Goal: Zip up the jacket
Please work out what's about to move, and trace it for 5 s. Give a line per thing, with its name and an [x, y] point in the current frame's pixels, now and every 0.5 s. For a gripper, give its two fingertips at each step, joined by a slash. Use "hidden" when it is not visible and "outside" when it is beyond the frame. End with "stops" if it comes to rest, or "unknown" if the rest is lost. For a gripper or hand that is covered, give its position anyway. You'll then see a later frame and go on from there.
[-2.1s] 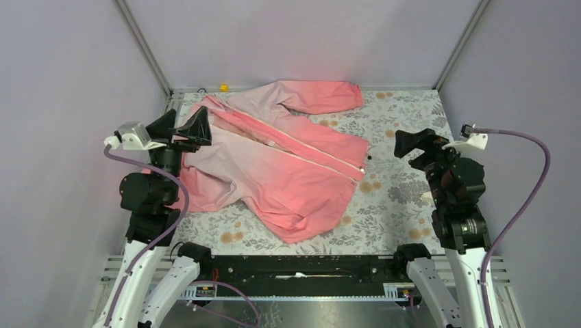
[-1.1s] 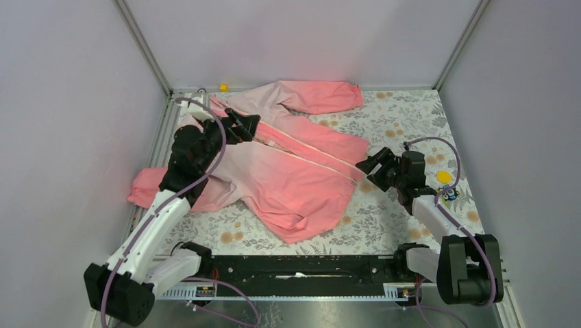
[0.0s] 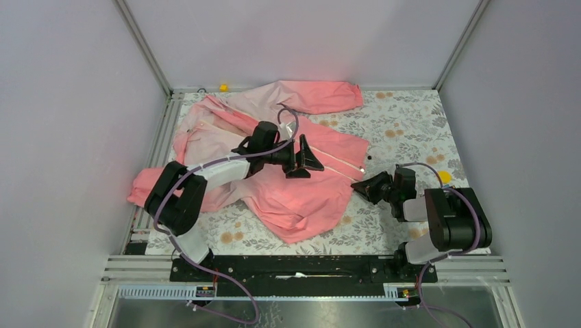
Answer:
robot's left gripper: [311, 176]/[323, 168] [316, 188]/[323, 176] [324, 204]/[331, 190] [329, 192]/[331, 181] [334, 184]/[335, 180] [336, 190]/[337, 189] [332, 199]/[332, 199] [334, 197]/[335, 197] [335, 200]/[337, 198] [336, 202]/[337, 202] [336, 203]/[336, 203]
robot's right gripper: [352, 184]/[353, 185] [342, 180]/[342, 180] [341, 181]/[341, 181] [341, 184]/[341, 184] [340, 188]/[340, 188] [351, 166]/[362, 171] [345, 185]/[353, 191] [340, 197]/[343, 200] [339, 199]/[339, 199] [348, 183]/[355, 189] [368, 165]/[373, 174]

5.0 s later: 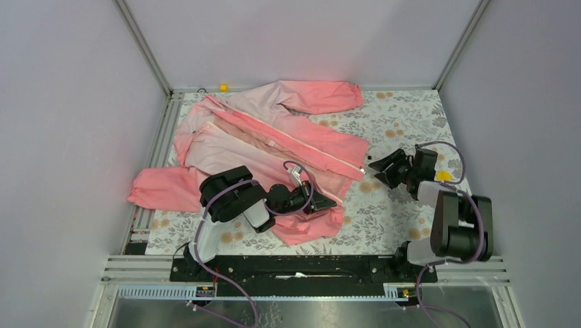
robot's left gripper: [336, 203]/[336, 203] [337, 203]/[337, 203] [337, 203]/[337, 203] [337, 203]/[337, 203] [338, 202]/[338, 202] [337, 197]/[337, 197] [328, 186]/[328, 185] [328, 182]/[328, 181] [323, 182]/[323, 182] stops
robot's right gripper: [370, 165]/[375, 174] [364, 164]/[367, 172] [362, 166]/[365, 173] [361, 167]/[363, 170] [358, 161]/[358, 161] [349, 159]/[349, 159] [346, 175]/[346, 175] [335, 186]/[335, 186] stops

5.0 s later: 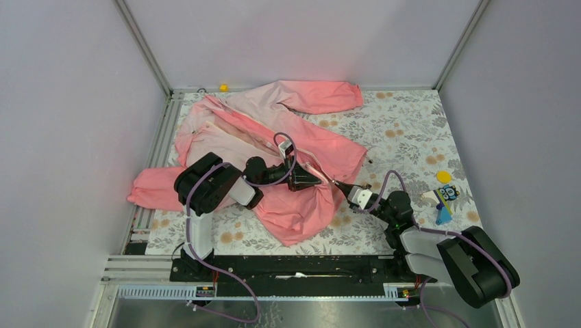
robot's left gripper: [321, 181]/[321, 180] [320, 180]/[320, 179] [320, 180]/[320, 180] [322, 182]/[322, 182] [322, 182]/[322, 181] [321, 182]/[321, 181] [322, 182]/[322, 181] [325, 184]/[325, 183] [327, 186]/[327, 185] [320, 200]/[320, 199] [319, 208]/[320, 207]
robot's right gripper: [336, 182]/[336, 182] [333, 184]/[333, 184] [332, 184]/[332, 184] [332, 184]/[332, 184] [332, 184]/[332, 184] [332, 184]/[332, 184] [332, 184]/[332, 184] [332, 183]/[332, 183] [333, 179]/[333, 179] [329, 182]/[347, 167] [324, 197]/[338, 200]

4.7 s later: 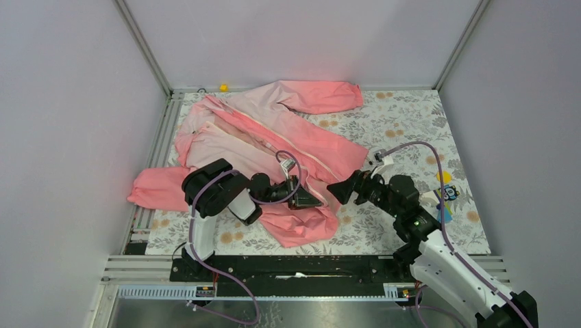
robot's right gripper: [327, 186]/[344, 182] [329, 201]/[332, 202] [326, 208]/[326, 208] [325, 207]/[331, 209] [354, 183]/[361, 194] [355, 191]/[354, 204] [356, 182]/[353, 194] [351, 183]/[348, 193] [350, 181]/[348, 188] [348, 183]/[347, 190] [349, 190]/[348, 196]

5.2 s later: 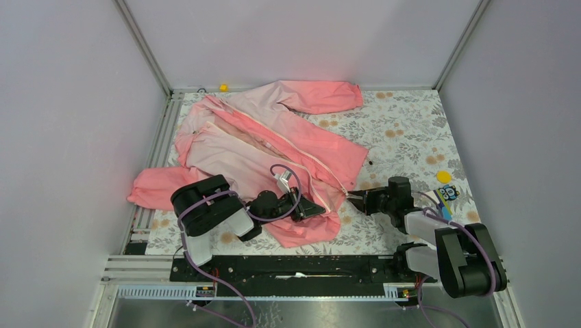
robot's left gripper: [325, 210]/[325, 210] [325, 210]/[325, 210] [325, 207]/[325, 207] [325, 205]/[326, 205] [327, 199]/[328, 199] [333, 192]/[333, 192] [335, 187]/[335, 187] [332, 191]/[332, 191] [331, 189]/[331, 189] [333, 182]/[333, 182] [333, 181]/[333, 181]
robot's right gripper: [349, 192]/[349, 198] [350, 187]/[349, 191] [347, 191]/[347, 191] [344, 183]/[344, 183] [345, 182]/[345, 182] [344, 181]/[344, 181] [344, 181]/[344, 181] [343, 180]/[343, 180] [344, 177]/[344, 177] stops

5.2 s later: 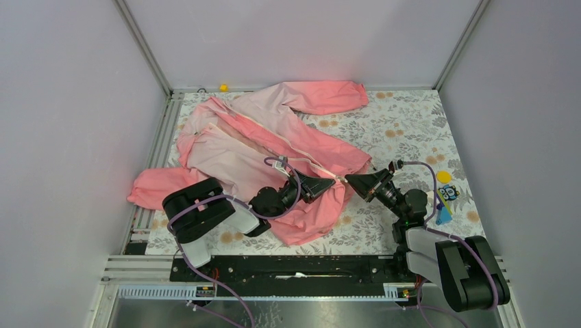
robot's left gripper: [334, 181]/[334, 180] [336, 181]/[336, 180] [337, 182]/[337, 182] [336, 184]/[336, 183] [337, 187]/[337, 187] [336, 188]/[336, 188] [337, 191]/[337, 191] [338, 191]/[338, 191] [339, 193]/[339, 193] [340, 194]/[340, 194] [344, 198]/[344, 197]
robot's right gripper: [345, 175]/[345, 175] [345, 175]/[345, 175] [343, 176]/[343, 176] [342, 176]/[342, 176] [339, 180]/[339, 180] [338, 179]/[338, 179] [338, 182]/[338, 182] [337, 182]/[337, 182] [336, 184]/[336, 184] [336, 185]/[336, 185] [338, 188]/[341, 189]

